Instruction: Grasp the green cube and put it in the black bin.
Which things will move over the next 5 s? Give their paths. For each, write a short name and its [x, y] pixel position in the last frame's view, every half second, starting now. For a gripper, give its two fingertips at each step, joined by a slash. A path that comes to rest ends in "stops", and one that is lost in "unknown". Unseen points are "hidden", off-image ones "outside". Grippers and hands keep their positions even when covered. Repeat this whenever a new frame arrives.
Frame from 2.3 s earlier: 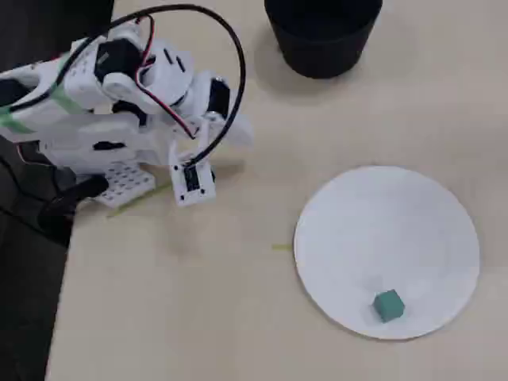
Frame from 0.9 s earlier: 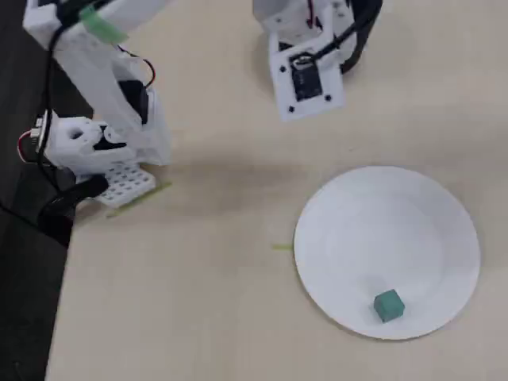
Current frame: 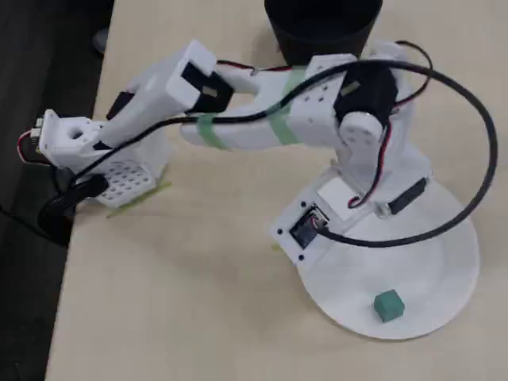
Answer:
green cube: [389, 306] [389, 306] [389, 306] [389, 306] [389, 306] [389, 306] [390, 308] [390, 310] [390, 312] [411, 270] [441, 206]
white robot gripper: [404, 205]/[396, 210] [379, 265]/[367, 268] [386, 300]/[367, 298] [404, 315]/[373, 305] [414, 317]/[373, 308] [412, 323]/[374, 314] [410, 324]/[376, 316] [409, 322]/[377, 317] [408, 319]/[378, 318] [429, 271]/[401, 277] [463, 202]/[433, 214]

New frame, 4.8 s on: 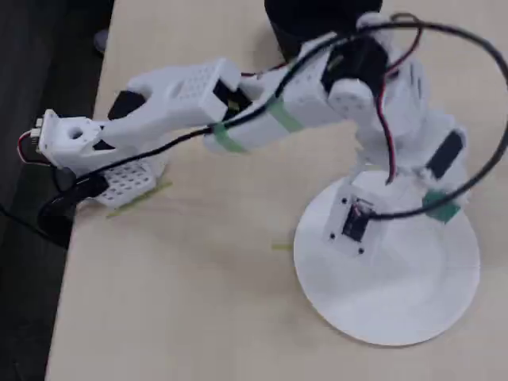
green cube: [441, 206] hidden hidden hidden [298, 32] stops
white robot gripper: [463, 202]/[433, 214] outside outside outside outside outside [253, 128]/[249, 133] [253, 138]/[249, 143] stops

